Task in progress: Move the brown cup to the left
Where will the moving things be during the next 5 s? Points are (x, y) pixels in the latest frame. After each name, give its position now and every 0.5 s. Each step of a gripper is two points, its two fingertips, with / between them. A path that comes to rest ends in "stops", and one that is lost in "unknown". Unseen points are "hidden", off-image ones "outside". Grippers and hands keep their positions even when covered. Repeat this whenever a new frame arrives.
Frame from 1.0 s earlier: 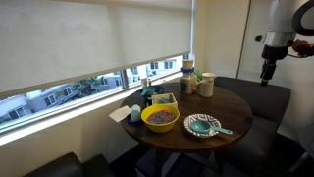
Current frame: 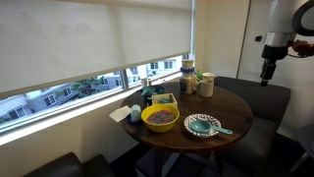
light brown mug: (206, 88) (206, 88) (206, 88) (206, 88) (206, 88) (201, 87) (195, 85) (187, 85) (173, 89) (160, 93) (161, 96)
gripper: (263, 78)/(263, 86) (247, 74)/(245, 81) (227, 78)/(225, 84) (215, 77)/(213, 82) (208, 82)/(206, 86) (208, 84)/(207, 86) (204, 79)/(204, 82) (188, 79)/(189, 82) (171, 82)/(173, 86) (163, 88)/(164, 92) (165, 91)/(166, 95)

